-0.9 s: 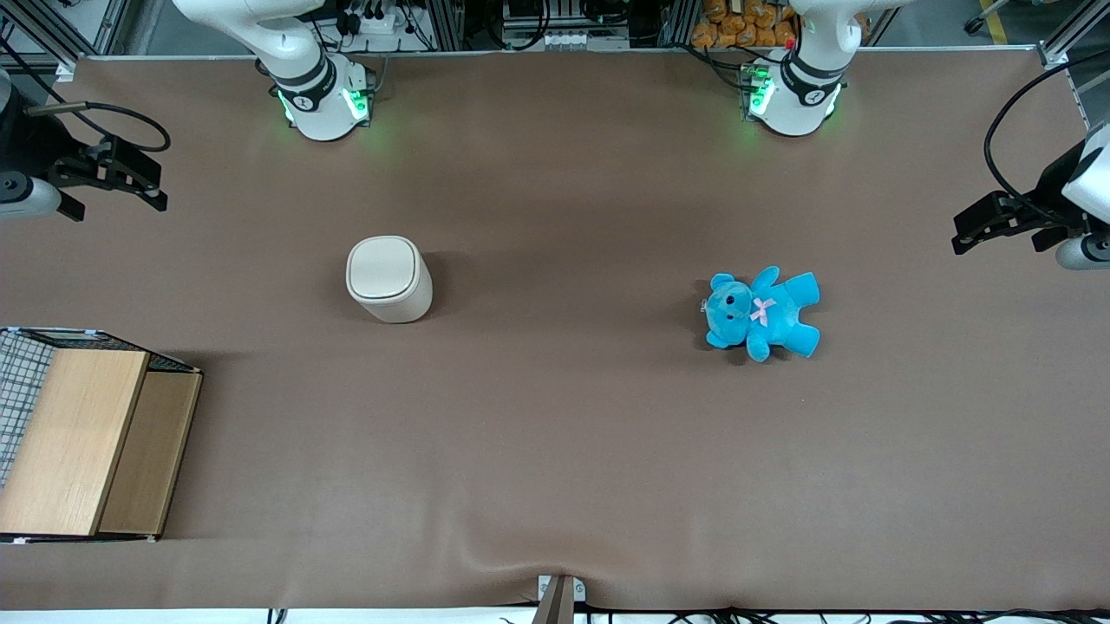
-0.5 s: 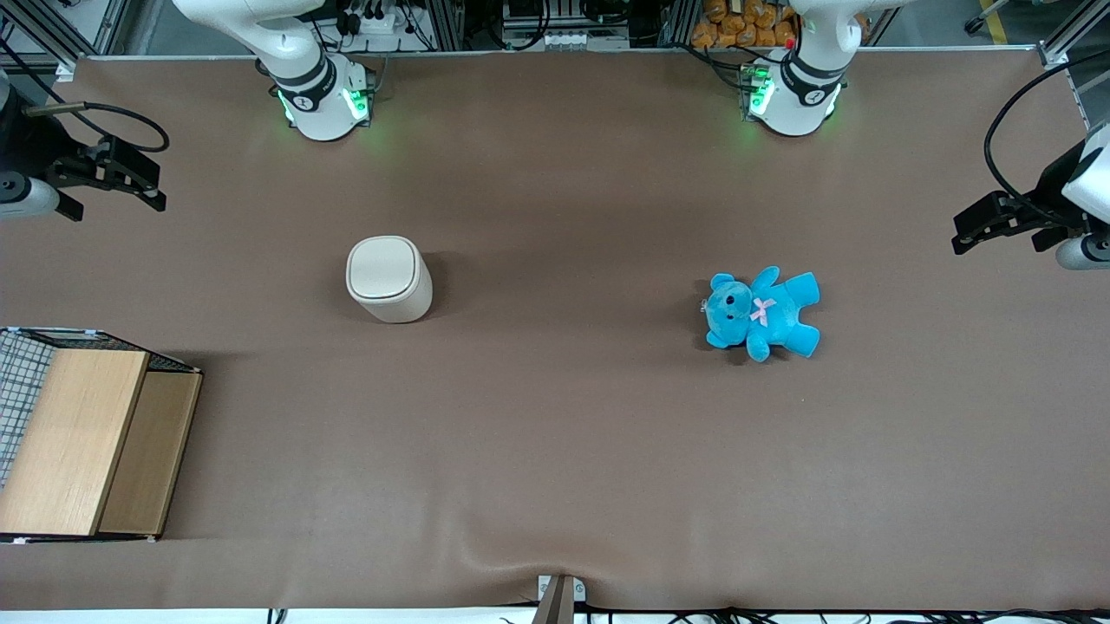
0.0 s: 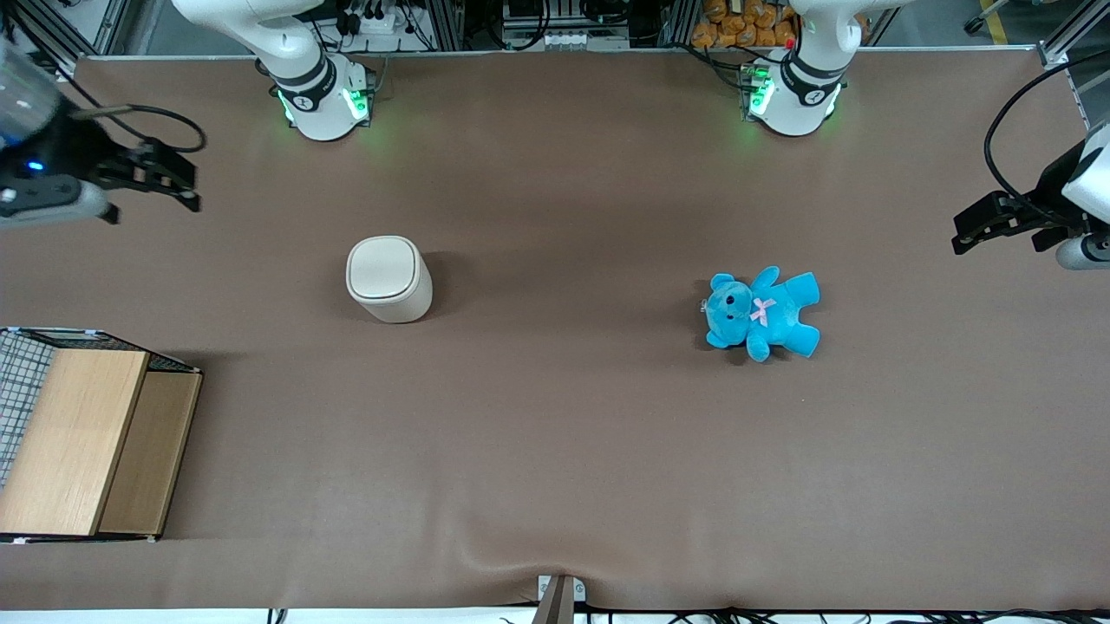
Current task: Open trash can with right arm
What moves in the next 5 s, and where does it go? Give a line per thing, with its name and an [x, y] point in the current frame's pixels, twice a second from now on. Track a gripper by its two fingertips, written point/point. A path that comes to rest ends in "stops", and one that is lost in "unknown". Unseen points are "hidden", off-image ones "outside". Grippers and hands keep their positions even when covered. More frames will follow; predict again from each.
gripper: [122, 218]/[197, 207] [282, 256]/[311, 253] [332, 263]/[333, 263] [343, 262]/[343, 262] [352, 264]/[352, 264] [354, 268]/[354, 268] [355, 270]/[356, 270] [329, 247]/[346, 247] [253, 237]/[316, 241] [183, 227]/[251, 229] [121, 222]/[194, 218]

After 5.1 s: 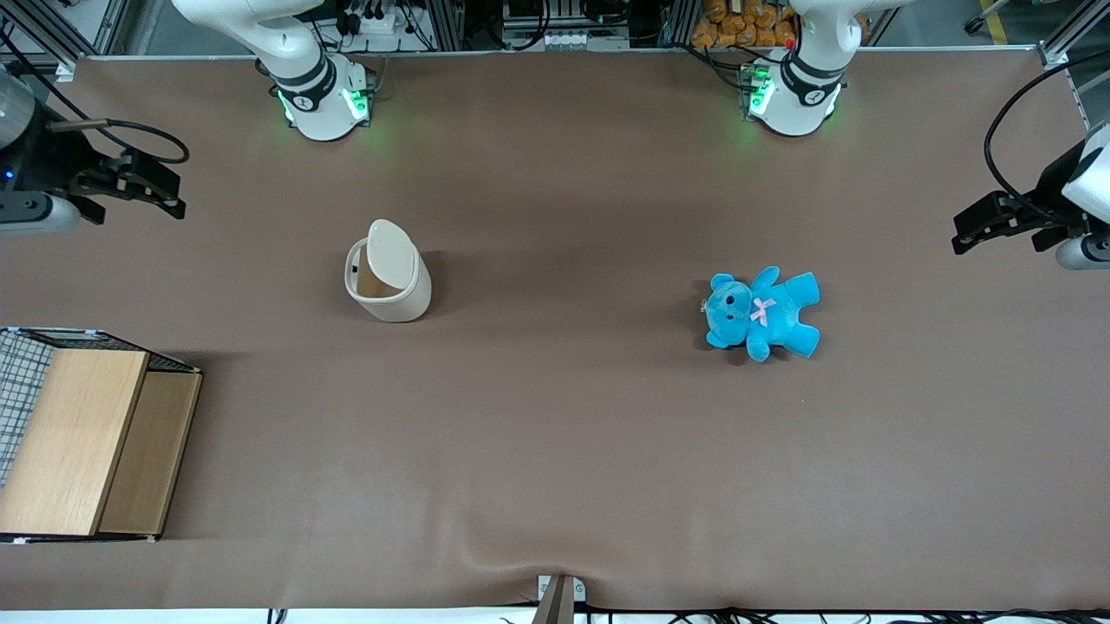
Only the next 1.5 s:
gripper: [108, 218]/[182, 213] [97, 216]/[172, 210] [78, 199]/[154, 195] [69, 187]/[144, 184]

